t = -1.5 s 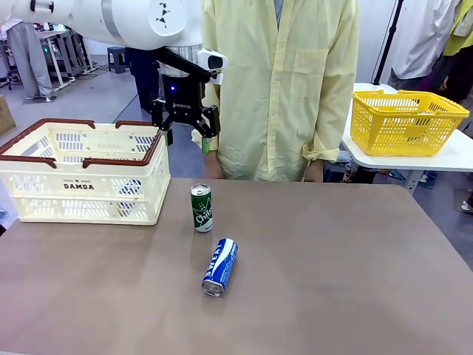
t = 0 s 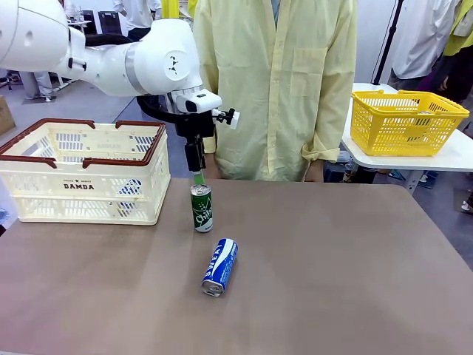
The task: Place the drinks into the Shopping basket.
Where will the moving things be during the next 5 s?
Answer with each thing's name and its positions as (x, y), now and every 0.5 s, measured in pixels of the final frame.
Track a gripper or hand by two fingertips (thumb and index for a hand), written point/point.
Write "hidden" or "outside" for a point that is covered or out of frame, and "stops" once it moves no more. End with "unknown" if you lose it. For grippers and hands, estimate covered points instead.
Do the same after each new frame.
green soda can: (202, 209) (202, 209) (202, 209) (202, 209) (203, 209) (205, 209) (197, 180) (167, 117) (118, 84) (73, 106) (71, 150)
robot's left gripper: (200, 186)/(204, 171) (203, 195)/(205, 179) (200, 212)/(203, 195) (201, 215)/(202, 198) (200, 215)/(201, 202) (202, 212)/(202, 202) (199, 195)/(199, 185) (165, 112)/(165, 104) (108, 86)/(108, 79) (53, 111)/(53, 104) (67, 162)/(65, 154)

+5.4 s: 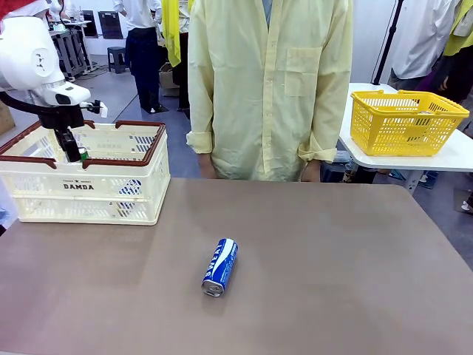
green soda can: (84, 171) (87, 177) stops
green soda can: (420, 129) (420, 129) (420, 129) (420, 129) (420, 129) (420, 129) (427, 103) (390, 86) (305, 117) (269, 118) (254, 123)
hand on the left: (217, 188)/(211, 198) (217, 188)/(211, 198) (218, 189)/(212, 199) (225, 192)/(220, 202) (231, 193)/(225, 203) (225, 191)/(220, 201) (227, 191)/(222, 201) (238, 176)/(235, 187) (255, 146)/(257, 158) (256, 123)/(261, 134) (255, 117)/(263, 128)
hand on the right: (300, 189)/(305, 200) (299, 189)/(305, 200) (299, 186)/(305, 197) (310, 169)/(309, 175) (424, 86)/(443, 87) (418, 115)/(432, 114) (423, 93)/(436, 87) (385, 79)/(399, 73) (301, 103)/(311, 111) (272, 101)/(267, 110) (280, 149)/(281, 155)
robot's left gripper: (78, 176)/(75, 168) (85, 181)/(78, 174) (92, 181)/(82, 175) (95, 173)/(79, 166) (87, 101)/(65, 98) (45, 103)/(35, 124) outside outside outside outside (165, 167)/(130, 187)

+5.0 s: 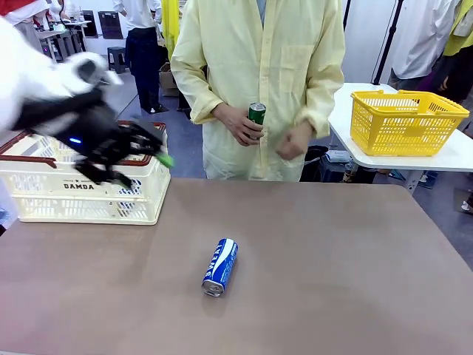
green soda can: (254, 123) (260, 136) (290, 189) (334, 238) (338, 248) stops
hand on the left: (255, 117)/(263, 128) (259, 131)/(267, 146) (292, 178)/(297, 199) (304, 242)/(342, 250) (305, 250)/(344, 259) (304, 254)/(341, 261) (304, 255)/(341, 262) (300, 245)/(333, 252) (285, 185)/(298, 192) (196, 188)/(190, 199) (185, 186)/(180, 197)
hand on the right: (280, 149)/(281, 155) (296, 172)/(300, 180) (304, 180)/(309, 189) (307, 178)/(312, 183) (307, 179)/(312, 183) (307, 179)/(312, 183) (307, 179)/(312, 184) (307, 180)/(311, 185) (305, 181)/(309, 189) (279, 186)/(284, 197) (271, 183)/(276, 194)
robot's left gripper: (165, 167)/(130, 187) (190, 176)/(153, 192) (215, 218)/(177, 216) (196, 197)/(158, 204) (30, 165)/(7, 197) (38, 171)/(16, 203) (171, 189)/(134, 204) (200, 189)/(165, 203) (43, 169)/(14, 201) (48, 177)/(20, 209) (184, 202)/(142, 216)

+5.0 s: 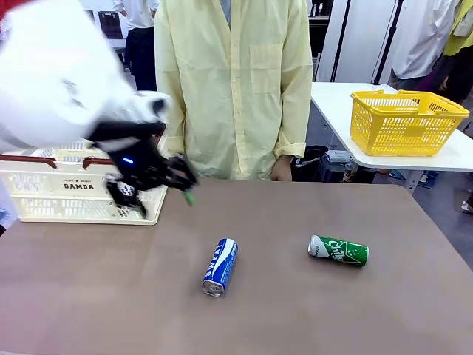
blue and white drink can: (220, 267) (220, 267) (220, 267) (220, 267) (220, 267) (220, 267) (217, 266) (214, 242) (201, 204) (184, 193) (165, 173)
hand on the left: (185, 186)/(180, 197) outside outside outside outside outside outside outside outside (214, 182)/(208, 193) (214, 182)/(208, 193)
hand on the right: (271, 183)/(276, 194) (273, 184)/(278, 195) (279, 186)/(284, 197) (287, 187)/(293, 198) (311, 190)/(316, 201) (310, 192)/(315, 203) (297, 191)/(303, 202) (292, 189)/(297, 201) (291, 189)/(297, 200) (294, 189)/(299, 200) (296, 189)/(301, 200)
robot's left gripper: (184, 202)/(142, 216) (236, 247)/(195, 246) (236, 267)/(198, 263) (246, 271)/(209, 266) (246, 275)/(212, 264) (239, 279)/(207, 269) (232, 274)/(213, 267) (236, 254)/(216, 248) (199, 195)/(174, 194) (202, 205)/(177, 203) (158, 143)/(135, 149)

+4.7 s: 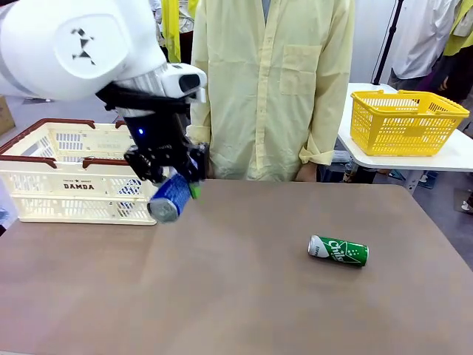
blue and white drink can: (177, 189) (157, 163) (136, 138) (133, 136) (135, 139) (132, 149) (129, 163) (130, 177) (128, 192) stops
robot's left gripper: (195, 195)/(169, 195) (146, 123)/(124, 131) (144, 140)/(124, 144) (147, 143)/(127, 146) (153, 143)/(136, 143) (144, 164)/(128, 164) (144, 171)/(128, 172) (148, 168)/(125, 171) (149, 163)/(121, 166) (137, 143)/(108, 146) (107, 103)/(79, 111)

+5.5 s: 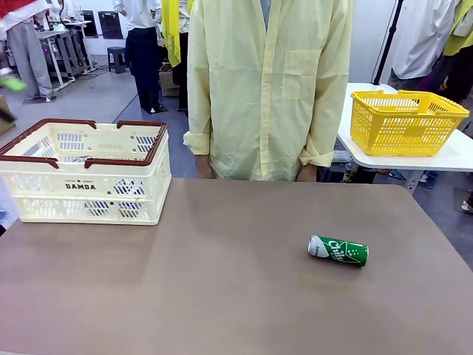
hand on the left: (214, 187)/(208, 197) (214, 187)/(208, 197) (214, 187)/(208, 197) (215, 187)/(209, 198) (215, 188)/(209, 198) (216, 188)/(210, 198) (214, 188)/(209, 198) (211, 187)/(205, 197) (208, 187)/(202, 197) stops
hand on the right: (296, 190)/(301, 201) (296, 190)/(301, 201) (296, 189)/(302, 200) (297, 189)/(302, 200) (297, 189)/(302, 200) (297, 189)/(302, 200) (296, 188)/(301, 200) (293, 188)/(298, 199) (288, 188)/(294, 199) stops
robot's left gripper: (25, 97)/(19, 125) outside outside outside stops
robot's right gripper: outside outside outside outside (430, 234)/(409, 197) (396, 233)/(355, 227) (382, 211)/(346, 207) (384, 215)/(347, 213) (355, 218)/(341, 235) (345, 217)/(354, 243) (346, 221)/(351, 246)

